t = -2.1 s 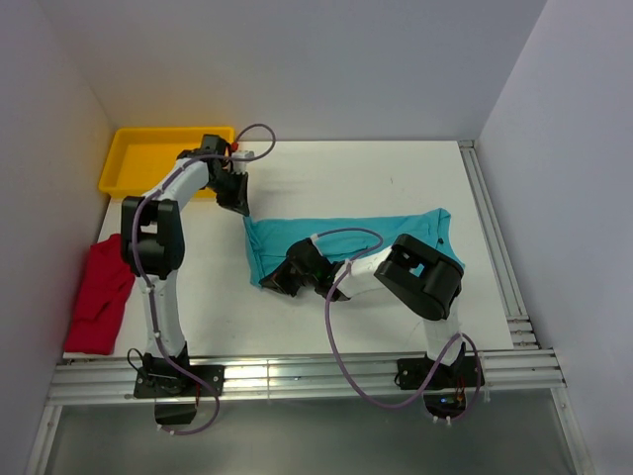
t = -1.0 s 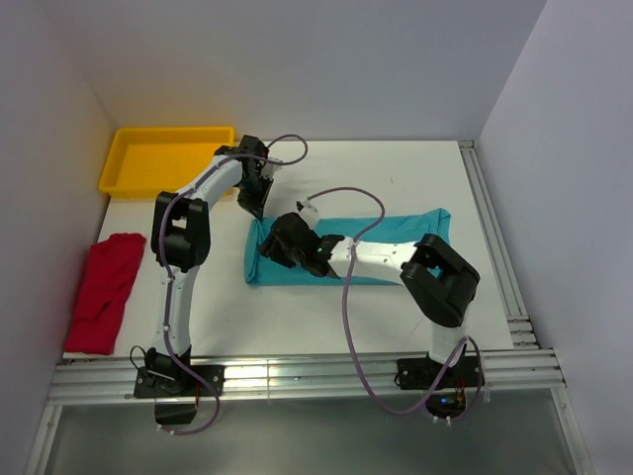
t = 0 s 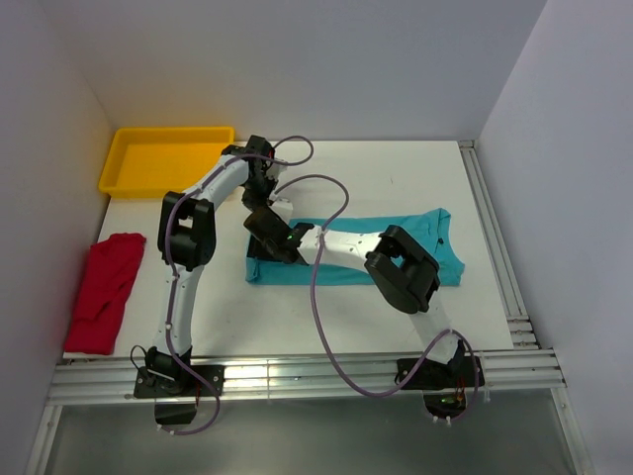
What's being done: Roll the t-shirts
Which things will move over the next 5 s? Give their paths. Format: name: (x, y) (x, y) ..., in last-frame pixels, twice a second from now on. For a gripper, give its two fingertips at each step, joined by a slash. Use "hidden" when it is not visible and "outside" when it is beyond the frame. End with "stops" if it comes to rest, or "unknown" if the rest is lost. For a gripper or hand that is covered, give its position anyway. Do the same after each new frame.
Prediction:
robot's left gripper: (264, 218)/(265, 219) (264, 218)/(265, 219) (263, 218)/(266, 219) (259, 209)/(275, 215) (239, 196)/(256, 197) (249, 222)/(263, 220) (255, 227)/(259, 226) (253, 228)/(253, 228) (255, 225)/(255, 225) stops
robot's right gripper: (251, 252)/(264, 254) (255, 258)/(259, 259) (259, 258)/(259, 258) (262, 259)/(262, 259) (262, 259)/(262, 259) (264, 260)/(264, 260) (264, 260)/(264, 260) (264, 258)/(270, 259) (251, 244)/(257, 244) (248, 265)/(255, 265) (250, 266)/(259, 265)

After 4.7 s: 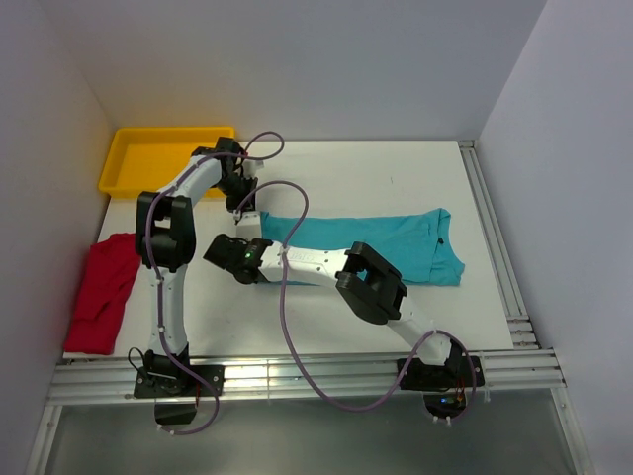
robot's left gripper: (257, 222)/(257, 222) (257, 223)/(257, 223) (256, 224)/(256, 224) (248, 227)/(248, 227) (241, 230)/(241, 230) (244, 224)/(244, 224) (248, 220)/(248, 220) (253, 225)/(253, 225) (252, 221)/(258, 222) (254, 212)/(268, 214) (251, 218)/(264, 219)
robot's right gripper: (250, 265)/(257, 265) (249, 269)/(258, 267) (252, 275)/(252, 275) (242, 279)/(242, 279) (240, 284)/(240, 284) (241, 279)/(241, 279) (245, 276)/(245, 276) (251, 280)/(251, 280) (256, 284)/(256, 284) (261, 286)/(261, 286) (263, 286)/(263, 286)

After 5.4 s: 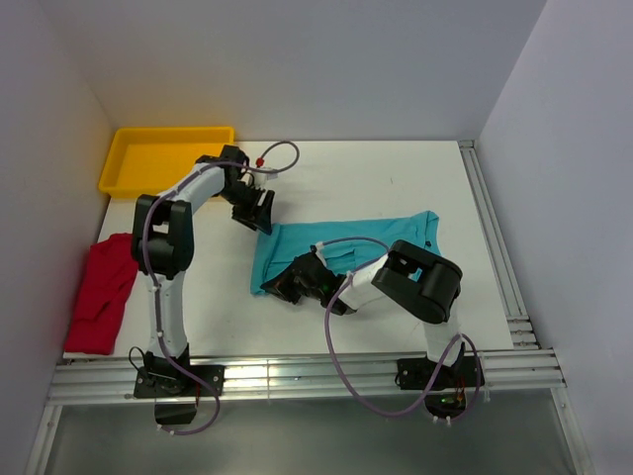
robot's left gripper: (257, 229)/(271, 233) (259, 227)/(272, 233) (263, 223)/(276, 230) (266, 225)/(279, 234) (267, 227)/(274, 231) (261, 227)/(261, 227) (256, 227)/(257, 228) (258, 215)/(274, 224) (244, 220)/(258, 222) (252, 235)/(265, 235) (258, 236)/(266, 236)

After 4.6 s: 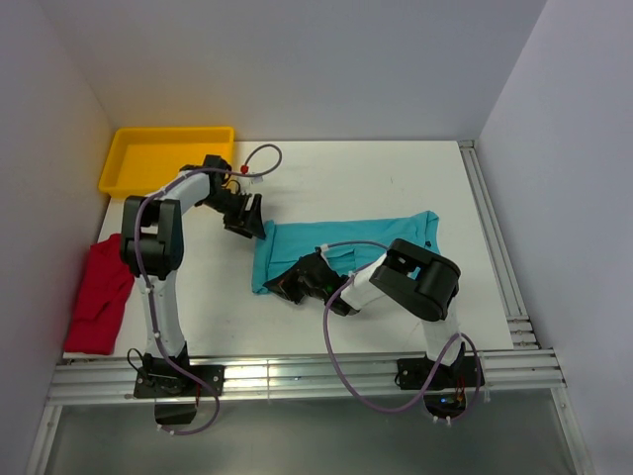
robot's left gripper: (253, 237)/(265, 237) (260, 236)/(264, 236) (260, 236)/(260, 236) (260, 233)/(260, 233) (260, 232)/(260, 232) (262, 231)/(262, 231) (262, 232)/(262, 232) (258, 224)/(271, 226) (258, 218)/(273, 219) (257, 226)/(271, 225) (260, 228)/(272, 227)
robot's right gripper: (266, 285)/(266, 285) (265, 284)/(265, 284) (268, 273)/(273, 276) (252, 253)/(265, 255) (251, 268)/(265, 267) (252, 270)/(265, 268) (261, 277)/(261, 277) (275, 279)/(275, 279) (267, 277)/(267, 277) (263, 269)/(263, 269) (268, 273)/(268, 273)

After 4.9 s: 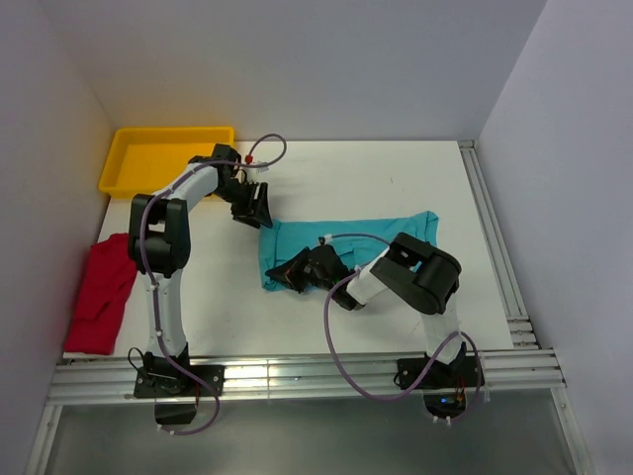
robot's left gripper: (261, 227)/(272, 226) (260, 229)/(275, 229) (266, 233)/(277, 232) (273, 232)/(273, 232) (271, 234)/(271, 234) (273, 234)/(273, 234) (273, 234)/(275, 234) (270, 227)/(284, 230) (271, 222)/(287, 224) (271, 229)/(287, 229) (278, 233)/(286, 233)
robot's right gripper: (267, 272)/(267, 272) (274, 276)/(274, 276) (276, 275)/(276, 275) (279, 276)/(280, 278) (277, 258)/(285, 263) (255, 262)/(267, 263) (270, 269)/(276, 268) (284, 274)/(284, 274) (296, 274)/(296, 274) (292, 272)/(292, 272) (289, 271)/(289, 271)

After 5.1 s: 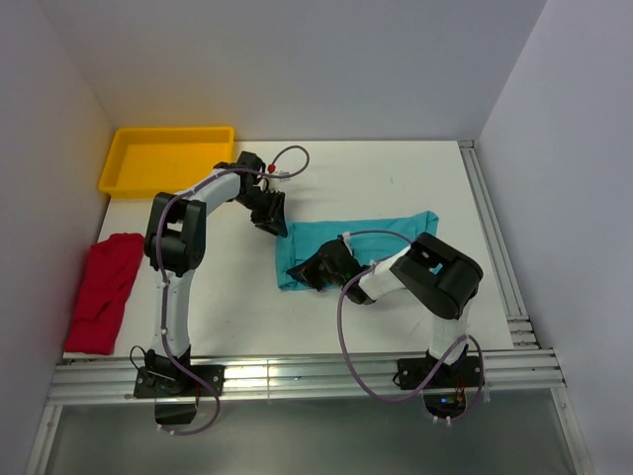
teal t-shirt: (363, 254) (362, 254) (361, 253) (361, 253) (361, 253) (361, 253) (358, 253) (347, 257) stops
robot's left gripper: (282, 235)/(287, 235) (284, 235)/(284, 235) (279, 233)/(279, 233) (279, 234)/(279, 234) (279, 235)/(279, 235) (278, 234)/(280, 235) (275, 233)/(280, 234) (269, 233)/(270, 233) (261, 224)/(277, 228) (257, 219)/(273, 221) (256, 238)/(272, 238)
robot's right gripper: (289, 271)/(289, 271) (287, 254)/(297, 261) (261, 255)/(275, 257) (269, 268)/(282, 266) (273, 270)/(285, 267) (281, 275)/(281, 275) (282, 273)/(282, 273) (253, 267)/(253, 267) (265, 279)/(265, 279) stops

